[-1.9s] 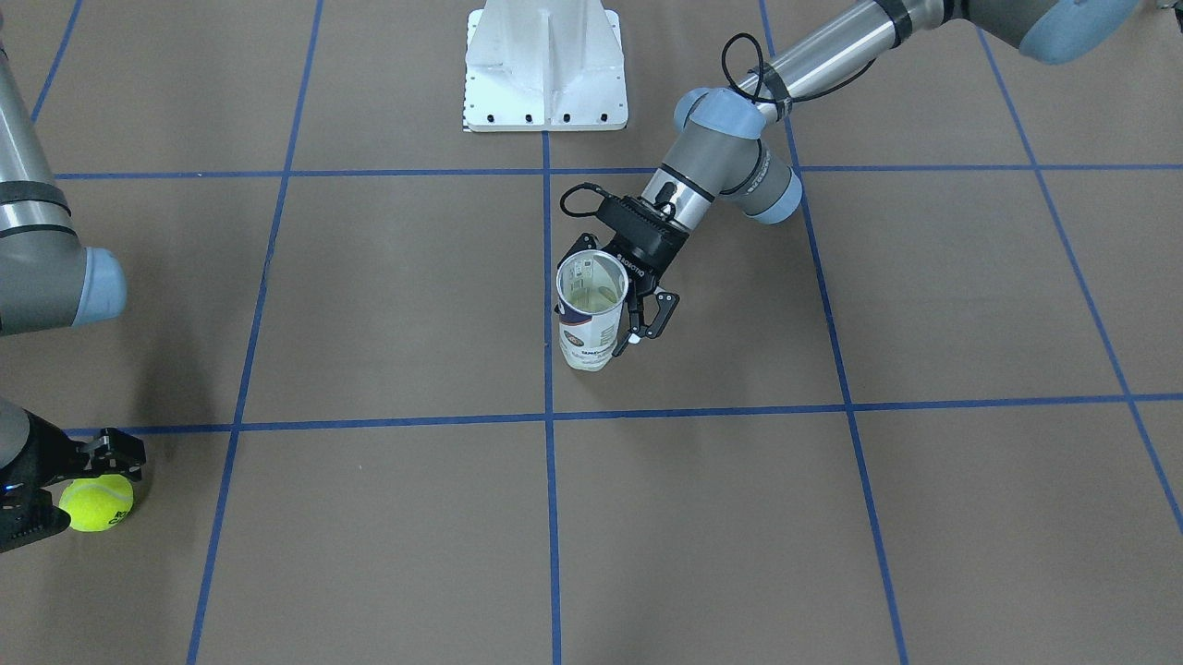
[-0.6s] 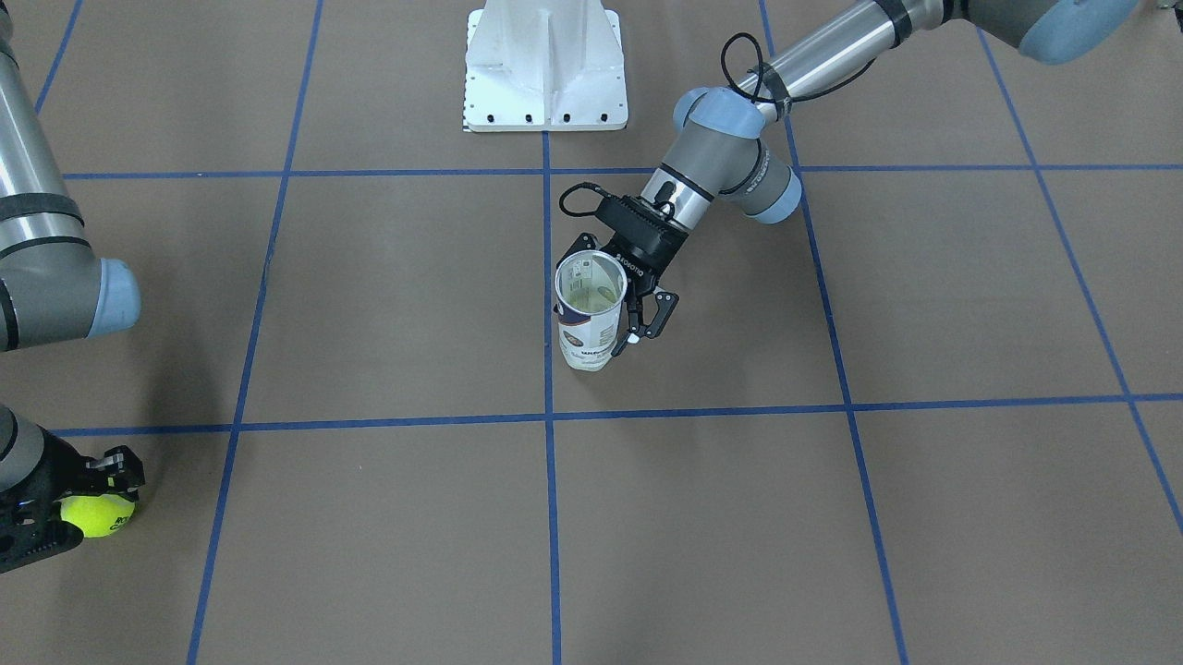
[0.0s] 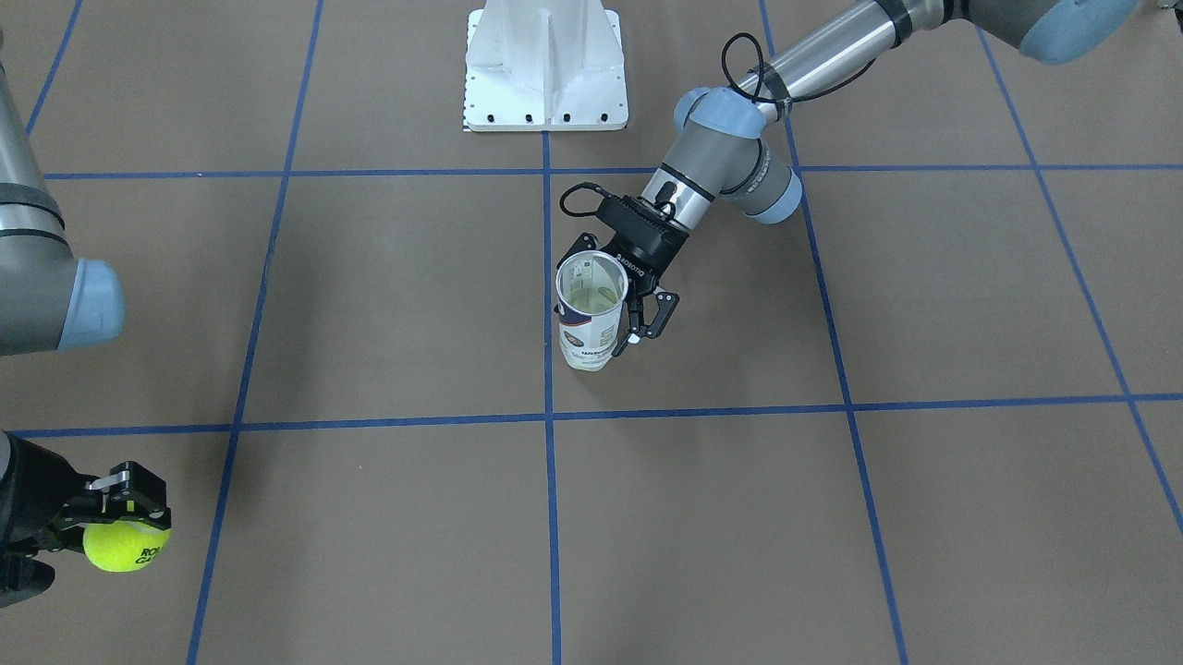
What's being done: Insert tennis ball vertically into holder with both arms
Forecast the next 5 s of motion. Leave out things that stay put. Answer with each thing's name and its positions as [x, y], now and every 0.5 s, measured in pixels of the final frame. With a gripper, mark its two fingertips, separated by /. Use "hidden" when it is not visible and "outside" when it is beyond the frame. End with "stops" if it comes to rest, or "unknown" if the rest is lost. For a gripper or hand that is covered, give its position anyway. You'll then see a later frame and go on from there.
yellow tennis ball: [126, 541] [281, 448] [437, 356] [534, 296] [572, 271] [582, 278] [585, 292] [589, 307] [597, 308] [606, 305] [611, 302]
robot's left gripper: [611, 355]/[558, 315] [609, 354]/[556, 314] [605, 353]/[552, 312] [604, 353]/[551, 312] [606, 354]/[553, 313] [607, 354]/[554, 314] [608, 355]/[555, 315] [607, 354]/[554, 313] [615, 353]/[563, 313] [641, 341]/[589, 301] [681, 318]/[631, 277]
robot's right gripper: [158, 527]/[93, 550] [338, 466]/[274, 481] [479, 363]/[416, 379] [597, 270]/[534, 288] [612, 261]/[552, 277] [619, 261]/[555, 275] [637, 248]/[554, 264] [638, 241]/[555, 258] [640, 235]/[557, 253] [630, 224]/[547, 243] [623, 221]/[539, 240]

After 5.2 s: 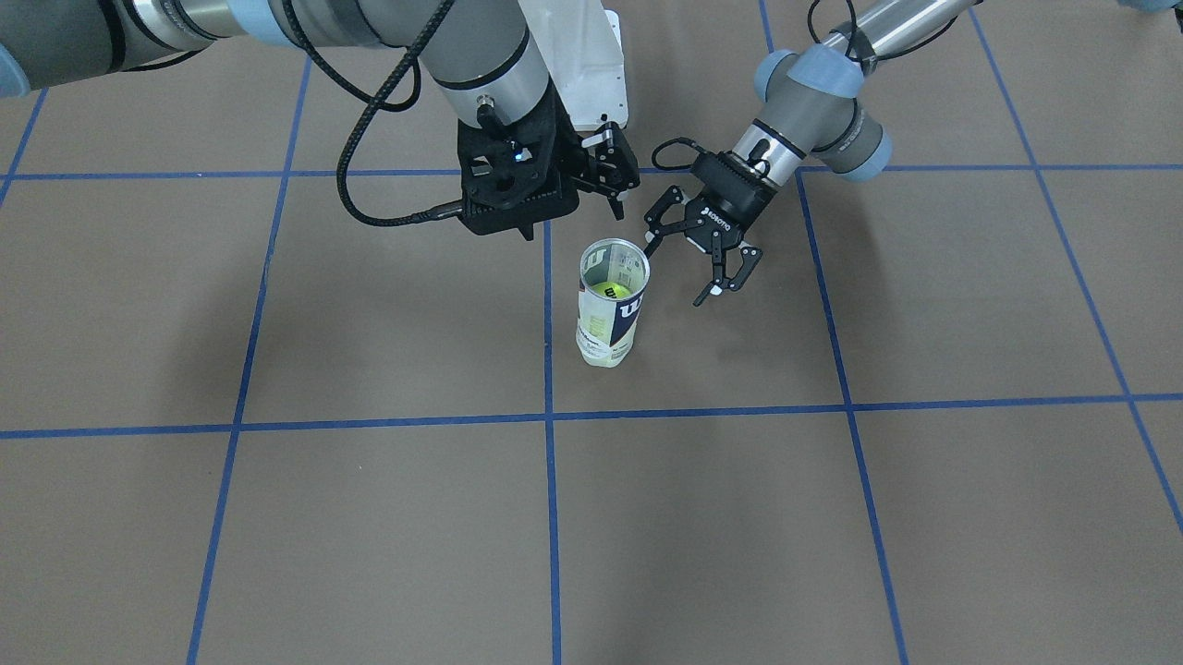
robot's left gripper: [694, 304]/[644, 262] [763, 271]/[714, 225] [956, 305]/[894, 258] [1162, 351]/[1084, 315] outside/[1153, 307] outside outside outside outside stops
robot's right gripper: [618, 221]/[534, 240] [539, 226]/[455, 244] [356, 278]/[273, 295] [144, 322]/[55, 345] outside outside outside outside outside outside outside

